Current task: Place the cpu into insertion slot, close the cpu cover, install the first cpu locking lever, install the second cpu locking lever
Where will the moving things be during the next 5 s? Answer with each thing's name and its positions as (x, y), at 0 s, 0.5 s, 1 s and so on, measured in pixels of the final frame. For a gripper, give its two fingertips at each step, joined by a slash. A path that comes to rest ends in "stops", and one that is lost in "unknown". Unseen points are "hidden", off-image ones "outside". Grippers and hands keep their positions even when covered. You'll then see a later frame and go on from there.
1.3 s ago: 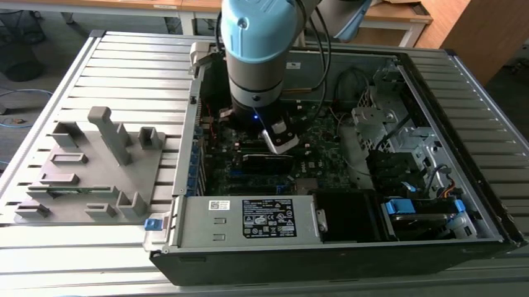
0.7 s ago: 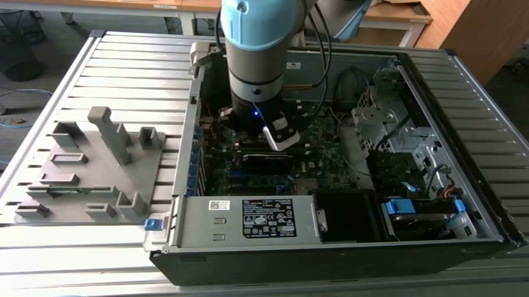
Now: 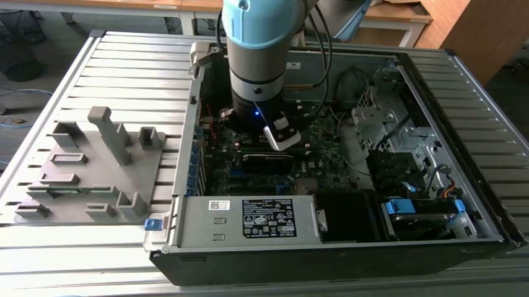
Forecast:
gripper: (255, 140)/(255, 140) (261, 140)/(261, 140) (266, 139)/(266, 139) (267, 135)/(267, 135) (267, 130)/(267, 130) (268, 129)/(268, 129) (271, 129)/(270, 129) (276, 129)/(275, 129) stops

